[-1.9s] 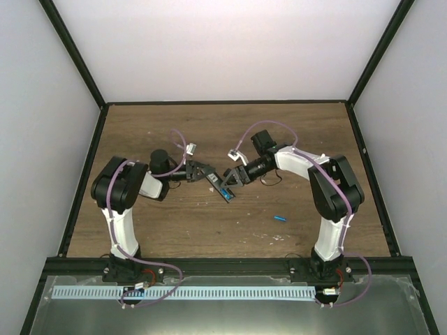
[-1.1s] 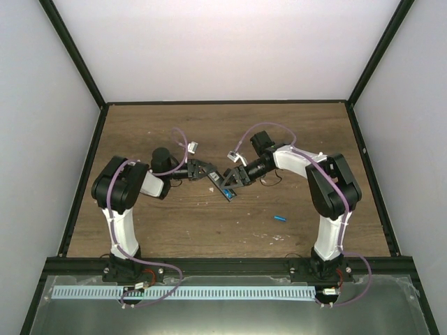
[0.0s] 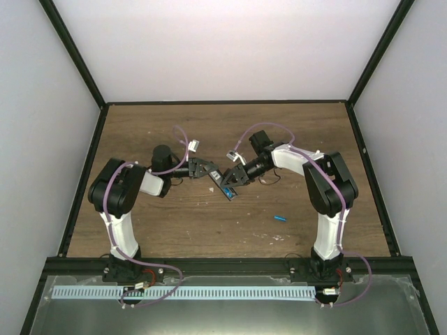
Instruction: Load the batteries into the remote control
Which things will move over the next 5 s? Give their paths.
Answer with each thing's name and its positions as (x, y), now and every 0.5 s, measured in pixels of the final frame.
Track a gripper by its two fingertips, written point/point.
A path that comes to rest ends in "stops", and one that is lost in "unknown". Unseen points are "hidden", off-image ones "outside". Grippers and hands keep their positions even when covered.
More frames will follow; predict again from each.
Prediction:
black remote control: (222, 183) (222, 184) (222, 182) (221, 180) (214, 169) (210, 175) (209, 180) stops
blue battery: (228, 192) (228, 193) (228, 191) (227, 190) (221, 178) (217, 184) (215, 189) stops
robot's left gripper: (217, 167)/(218, 167) (218, 167)/(218, 167) (218, 166)/(218, 165) (217, 163)/(217, 163) (210, 154)/(210, 154) (204, 160)/(204, 159) (204, 165)/(205, 164) stops
robot's right gripper: (222, 186)/(225, 186) (222, 187)/(224, 187) (222, 189)/(223, 189) (222, 187)/(222, 187) (225, 182)/(229, 179) (249, 188)/(259, 185) (258, 190)/(270, 188) (268, 206)/(283, 208) (270, 216)/(285, 218) (270, 219)/(284, 220) (272, 220)/(279, 220)

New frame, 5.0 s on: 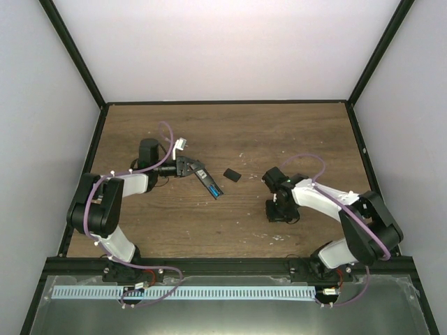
black remote control: (207, 181) (207, 181) (207, 181) (214, 184) (223, 190) stops
blue battery: (214, 191) (214, 191) (214, 191) (219, 195) (227, 200) stops
robot's left gripper: (204, 166)/(205, 166) (204, 166)/(205, 165) (204, 166)/(205, 165) (214, 169)/(214, 169) (223, 171)/(223, 170) (226, 170)/(226, 170) stops
robot's right gripper: (272, 220)/(278, 220) (268, 219)/(273, 219) (269, 219)/(270, 219) (249, 186)/(250, 186) (237, 197)/(237, 197) (236, 200)/(237, 199) stops

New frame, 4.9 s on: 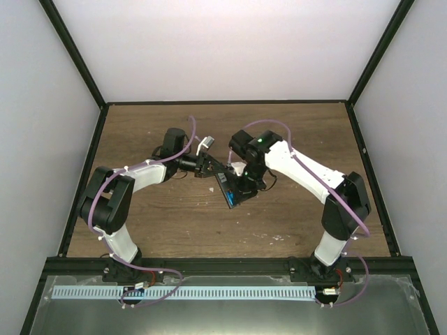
black remote control: (226, 189) (226, 188) (226, 188) (227, 187) (230, 174) (233, 164) (234, 159) stops
blue battery: (230, 199) (230, 198) (230, 198) (231, 197) (234, 185) (238, 175) (238, 170) stops
blue battery: (233, 198) (233, 196) (233, 197) (234, 195) (237, 184) (240, 174) (241, 169) stops
robot's left gripper: (226, 171)/(227, 170) (227, 171)/(227, 170) (227, 171)/(227, 170) (228, 169)/(228, 168) (230, 158)/(230, 157) (231, 148)/(232, 146) (232, 141)/(232, 140) stops
robot's right gripper: (236, 202)/(238, 202) (236, 199)/(238, 199) (235, 199)/(240, 198) (228, 184)/(242, 180) (239, 151)/(263, 147) (248, 146)/(263, 146) (246, 161)/(253, 164) (247, 170)/(250, 174) (246, 169)/(248, 173) (242, 172)/(244, 174) (242, 170)/(243, 173)

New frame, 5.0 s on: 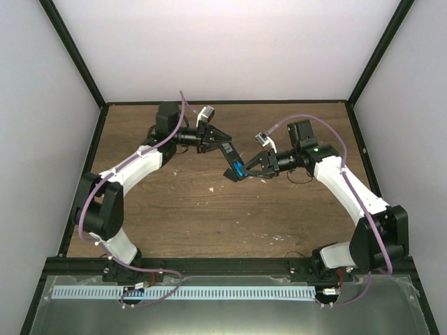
robot's right gripper: (242, 170)/(243, 172) (241, 169)/(242, 171) (239, 171)/(240, 173) (238, 170)/(239, 171) (236, 165)/(237, 165) (237, 166)/(237, 167) (238, 170)/(238, 170) (239, 173)/(239, 174) (239, 174)/(240, 175) (239, 174)/(240, 174) (244, 164)/(247, 163)

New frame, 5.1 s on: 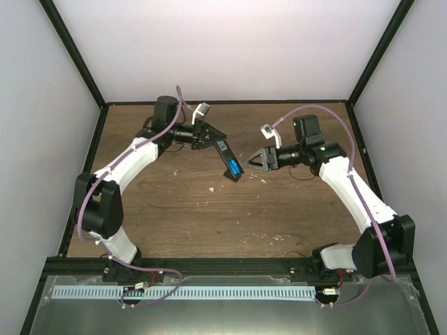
black remote control: (228, 156) (208, 167) (200, 175) stops
blue battery: (233, 167) (214, 174) (207, 181) (206, 180) (205, 178) (205, 178) (206, 180) (207, 180) (207, 181) hidden hidden
blue battery: (235, 165) (216, 172) (209, 179) (207, 178) (206, 176) (207, 176) (207, 178) (208, 179) (208, 179) hidden hidden
black battery cover: (233, 175) (233, 175) (233, 175) (232, 175) (232, 175) (232, 174) (226, 172) (214, 173) (209, 176) (207, 178) (207, 179)
robot's left gripper: (225, 139)/(225, 138) (199, 153)/(201, 152) (190, 163)/(191, 162) stops
robot's right gripper: (245, 162)/(249, 161) (249, 156)/(260, 152) (237, 166)/(247, 157) (232, 174)/(241, 164) (231, 180)/(240, 169) (234, 177)/(238, 172) (230, 177)/(234, 171) (215, 178)/(218, 172) (213, 180)/(216, 175) (212, 184)/(215, 178) (212, 184)/(215, 178)

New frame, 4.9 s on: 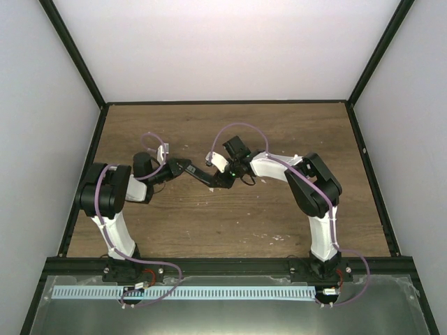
robot's right gripper: (212, 184)/(215, 178) (211, 183)/(214, 178) (209, 183)/(212, 177) (208, 182)/(211, 177) (208, 183)/(211, 176) (206, 184)/(211, 174) (205, 180)/(209, 173) (205, 177)/(208, 172) stops

